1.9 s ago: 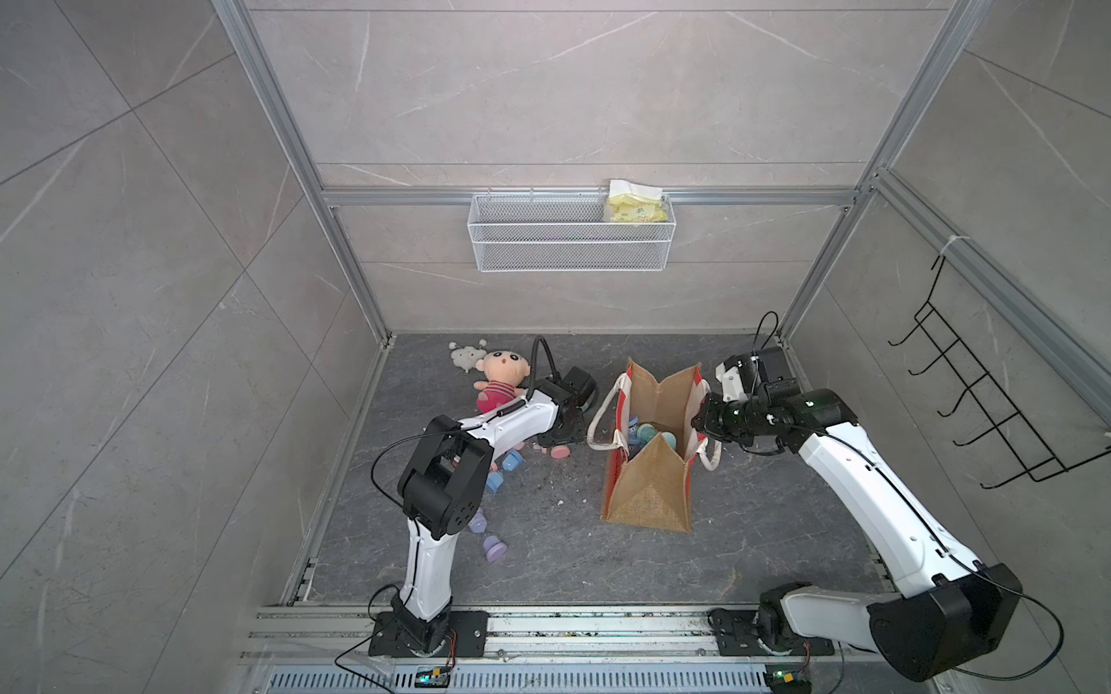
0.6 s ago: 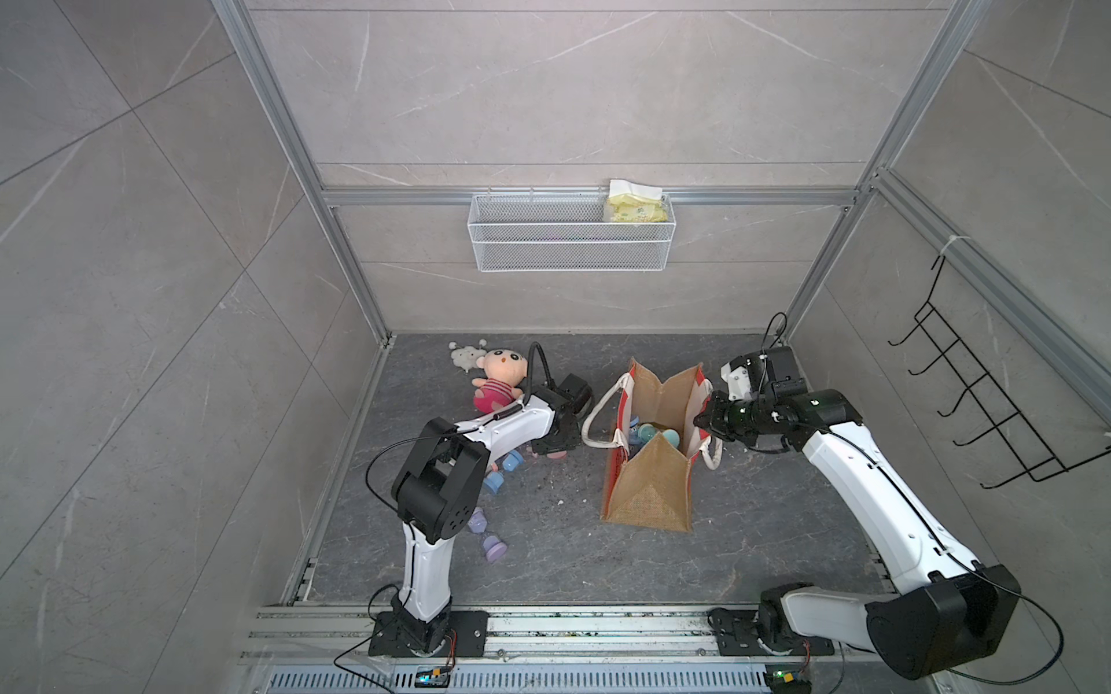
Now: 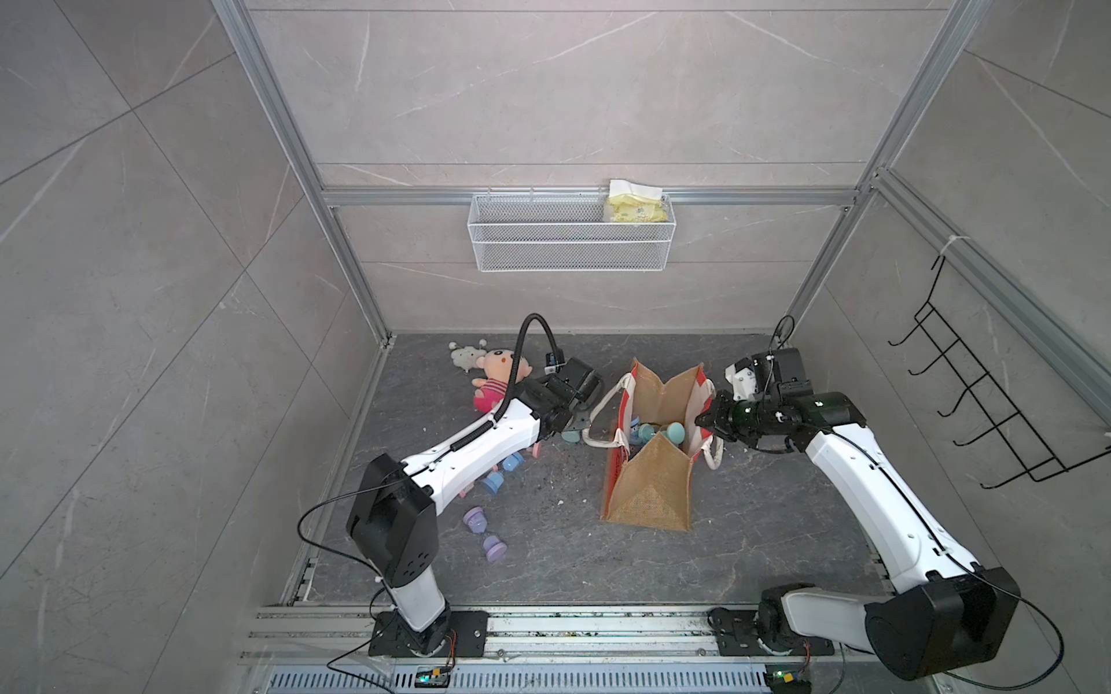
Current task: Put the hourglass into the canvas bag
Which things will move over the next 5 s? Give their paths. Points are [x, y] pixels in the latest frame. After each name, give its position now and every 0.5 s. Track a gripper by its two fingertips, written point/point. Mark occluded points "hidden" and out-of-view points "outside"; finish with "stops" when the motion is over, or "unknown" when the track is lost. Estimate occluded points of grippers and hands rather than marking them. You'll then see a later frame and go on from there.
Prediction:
pink hourglass: hidden hidden [669, 383] [661, 408] hidden [639, 441] hidden hidden hidden hidden hidden
robot's left gripper: [558, 416]/[575, 413] [637, 387]/[657, 391] [654, 411]/[670, 419] [645, 431]/[660, 438] [639, 426]/[665, 440] [629, 405]/[668, 421] [553, 391]/[598, 391] [545, 421]/[577, 418] [558, 427]/[583, 425] stops

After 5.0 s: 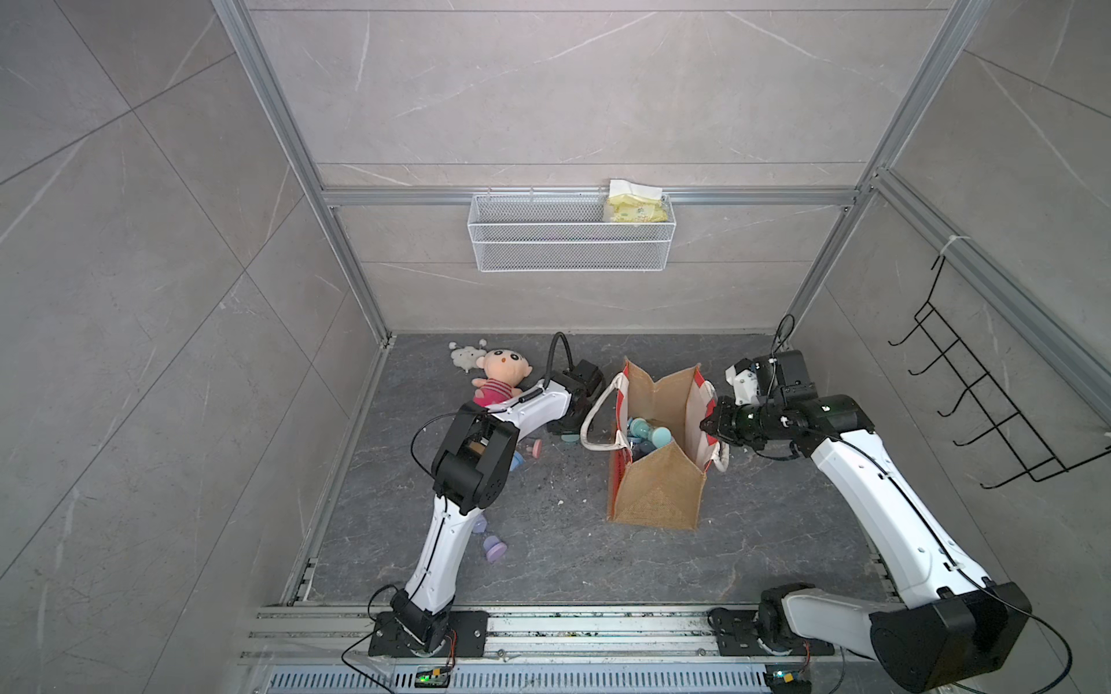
teal hourglass: [578, 434] hidden hidden hidden [694, 381] [685, 401] [682, 406] hidden [647, 435] stops
robot's left gripper: [564, 429]/[579, 428] [548, 389]/[564, 387] [521, 358]/[540, 357] [576, 359]/[596, 363] [671, 406]/[685, 419] [656, 419]/[669, 430] [660, 421]/[673, 433] [653, 417]/[675, 436] [627, 385]/[664, 409] [523, 428]/[566, 425] [515, 459]/[550, 446]
robot's right gripper: [701, 426]/[702, 426] [701, 426]/[702, 426] [702, 426]/[702, 426] [702, 425]/[703, 426] [702, 425]/[703, 425] [705, 427]/[706, 427] [705, 427]/[705, 428] [705, 427]/[706, 427] [705, 424]/[706, 424] [703, 415]/[723, 423] [707, 415]/[735, 424]

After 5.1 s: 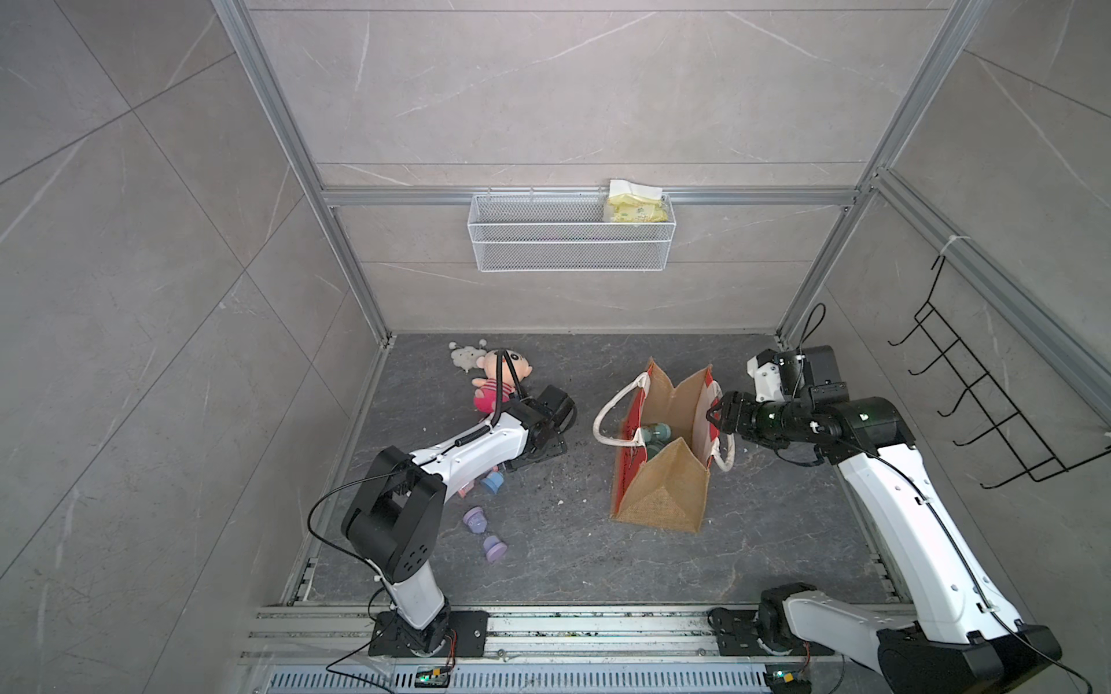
blue hourglass: [503, 470] [503, 470] [503, 471] [504, 472] [508, 475] [512, 480] [514, 488] [517, 496] [561, 432] [615, 380] [687, 389]
robot's left gripper: [516, 458]/[551, 446] [503, 459]/[538, 460] [502, 461]/[531, 466] [512, 466]/[532, 469] [516, 471]/[538, 474] [516, 477]/[545, 482] [523, 489]/[542, 494] [520, 490]/[540, 495] [534, 437]/[555, 438] [638, 347]/[663, 350] [700, 367]/[722, 374]
robot's right gripper: [707, 415]/[736, 425] [710, 420]/[742, 431] [710, 420]/[743, 431] [708, 420]/[741, 432] [707, 420]/[741, 432] [706, 420]/[740, 432] [705, 421]/[740, 433] [704, 422]/[739, 433] [703, 420]/[739, 432] [700, 418]/[726, 428] [712, 427]/[713, 427]

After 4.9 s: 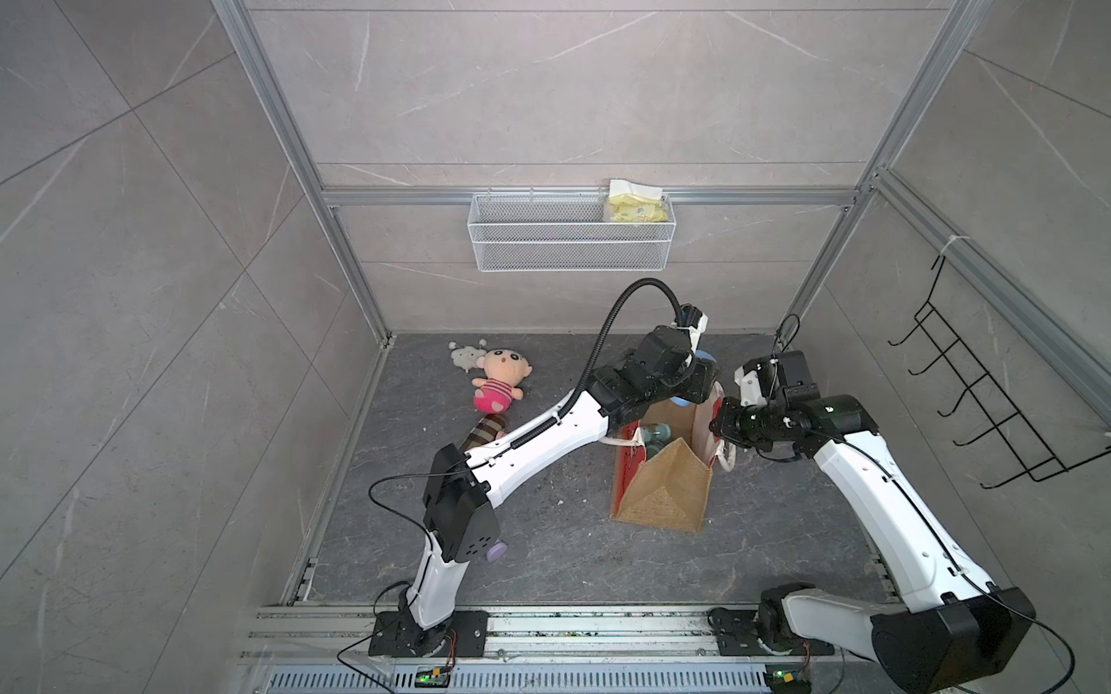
blue hourglass: [693, 378] [667, 434] stops
robot's left gripper: [698, 364]/[720, 370] [684, 406]/[704, 414] [676, 412]/[695, 421] [667, 410]/[700, 426] [649, 380]/[695, 399] [520, 416]/[566, 410] [519, 455]/[549, 430] [525, 466]/[543, 439] [523, 464]/[535, 442] [526, 457]/[535, 443] [528, 437]/[540, 425]

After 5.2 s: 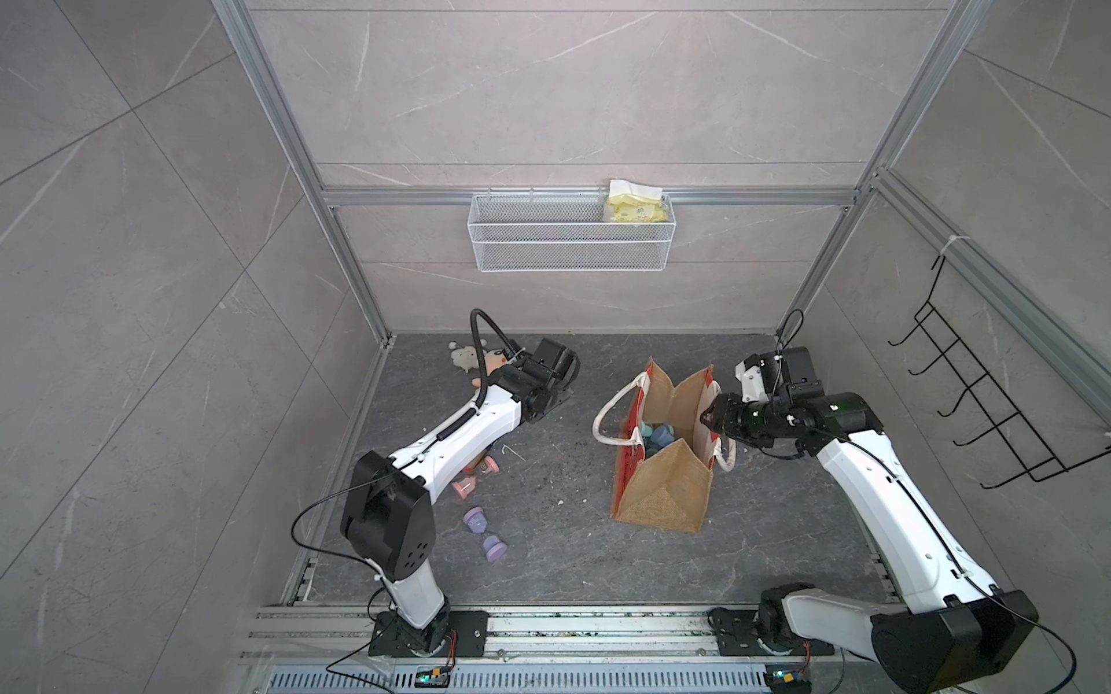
pink hourglass: hidden hidden [696, 385] [691, 404] [685, 419] [684, 422] hidden [656, 449] stops
robot's left gripper: [542, 402]/[557, 390] [642, 376]/[663, 377] [684, 407]/[703, 417] [677, 417]/[693, 429] [664, 428]/[677, 439] [660, 428]/[680, 443] [656, 414]/[689, 436] [588, 388]/[635, 400] [460, 474]/[506, 462] [451, 538]/[487, 512] [470, 541]/[495, 518]
robot's right gripper: [701, 418]/[723, 427] [714, 428]/[715, 428] [718, 429]/[719, 429] [722, 431]/[723, 431] [723, 428]/[724, 428] [718, 428]/[719, 429] [711, 416]/[730, 425] [717, 407]/[750, 418] [678, 423]/[718, 425] [656, 435]/[701, 435] [655, 435]/[701, 435]

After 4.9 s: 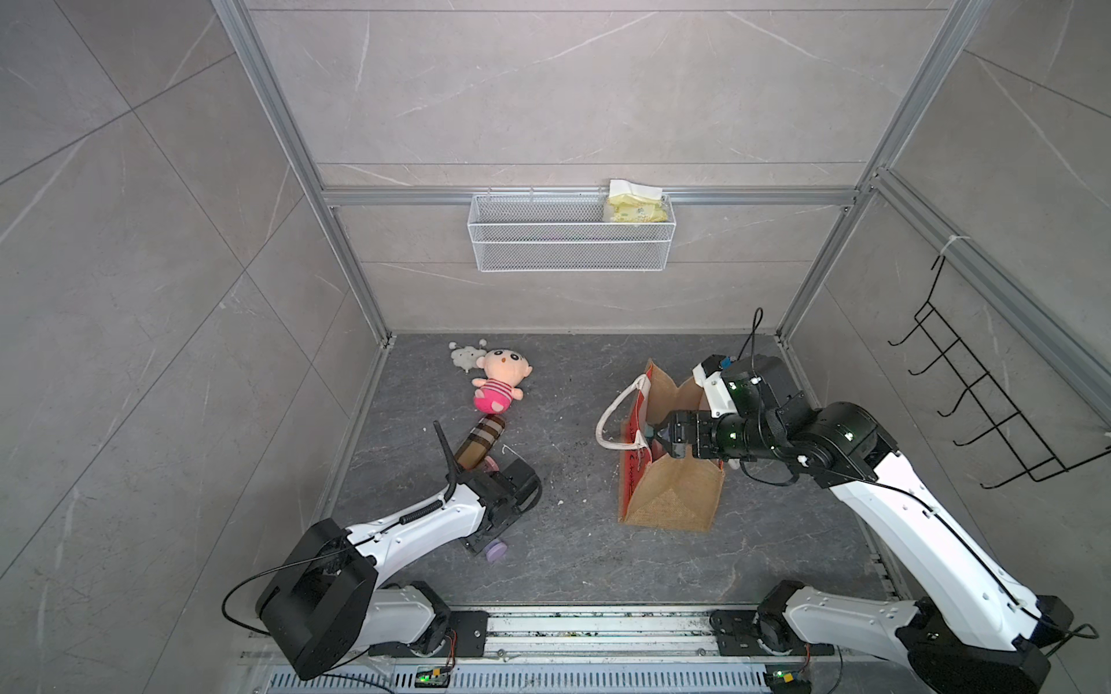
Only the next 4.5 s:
purple hourglass: [484, 534] [487, 534] [489, 532] [502, 489] [584, 409] [668, 375] [694, 394] hidden hidden [680, 439]
robot's left gripper: [472, 538]/[499, 514] [471, 536]/[490, 519] [475, 530]/[488, 518] [486, 484]/[502, 474] [573, 386]/[593, 386] [688, 364]/[705, 374] [696, 388]/[711, 399] [677, 428]/[689, 439] [669, 417]/[701, 443] [659, 376]/[701, 405]
robot's right gripper: [655, 434]/[701, 434] [656, 436]/[703, 436] [659, 433]/[706, 434] [675, 419]/[725, 422] [706, 405]/[749, 419] [714, 419]/[727, 424] [723, 420]/[724, 421] [726, 421]/[727, 422] [725, 422]/[726, 422] [719, 411]/[743, 421]

